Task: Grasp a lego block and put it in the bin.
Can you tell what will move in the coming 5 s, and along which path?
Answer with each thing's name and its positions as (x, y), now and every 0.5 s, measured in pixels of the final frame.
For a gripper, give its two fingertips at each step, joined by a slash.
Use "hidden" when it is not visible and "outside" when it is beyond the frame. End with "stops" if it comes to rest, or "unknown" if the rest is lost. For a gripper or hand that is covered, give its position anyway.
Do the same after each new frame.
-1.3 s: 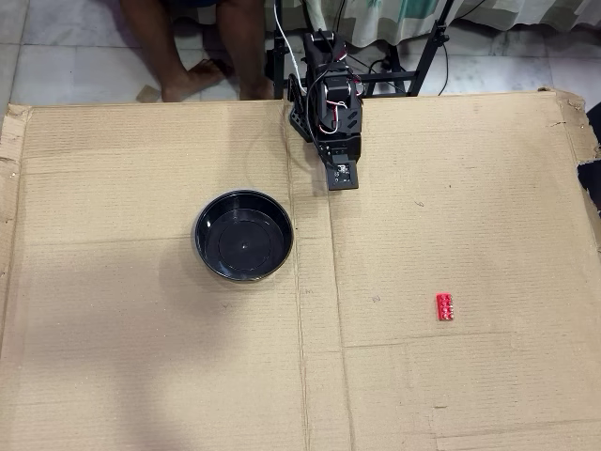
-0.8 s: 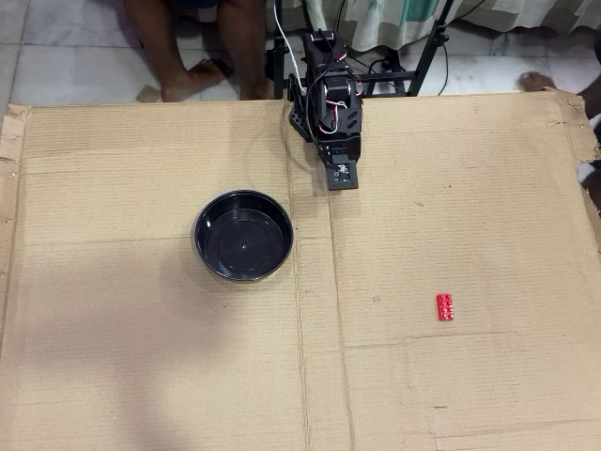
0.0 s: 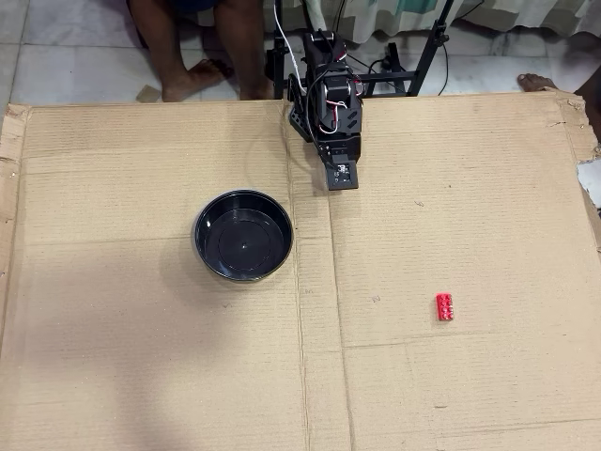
gripper: (339, 186)/(339, 186) (339, 186)/(339, 186) (339, 186)/(339, 186) (339, 185)/(339, 185) (343, 173)/(343, 173) (364, 193)/(364, 193) (395, 210)/(395, 210) (418, 233)/(400, 239) (443, 257)/(425, 265) (464, 282)/(447, 292) (465, 295)/(446, 307)

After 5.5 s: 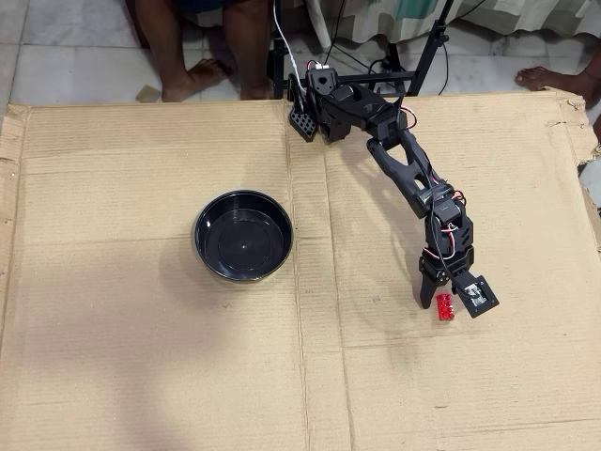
red lego block: (445, 307) (445, 307) (452, 305) (455, 304) (451, 303) (434, 300) (411, 304) hidden hidden hidden (255, 238)
gripper: (455, 296)/(429, 311) (458, 299)/(434, 314) (471, 311)/(446, 327) (468, 313)/(461, 319) (459, 317)/(451, 322) (447, 314)/(438, 318) (427, 323)/(416, 326) (380, 305)/(368, 306) (326, 304)/(314, 303) (285, 273)/(274, 269) (266, 258)/(255, 254)

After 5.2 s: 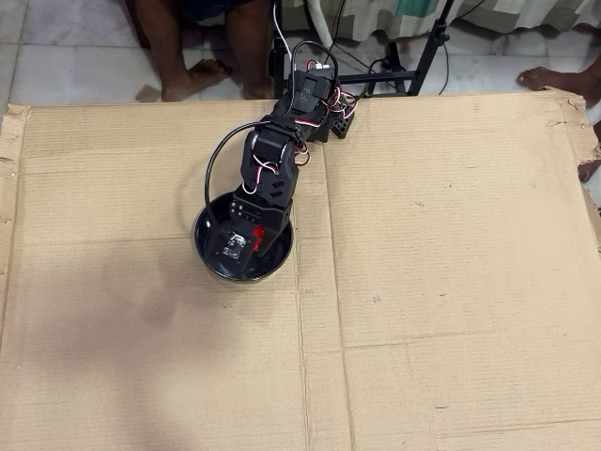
red lego block: (255, 238) (236, 230) (227, 227) (249, 250) stops
gripper: (258, 256)/(247, 251) (234, 246)/(224, 240) (230, 243)/(220, 237) (233, 241)/(213, 229) (249, 238)/(227, 226) (291, 218)/(267, 210) (324, 204)/(299, 200) (344, 192)/(320, 192) (355, 189)/(332, 191) (352, 196)/(331, 199) (350, 199)/(328, 202)

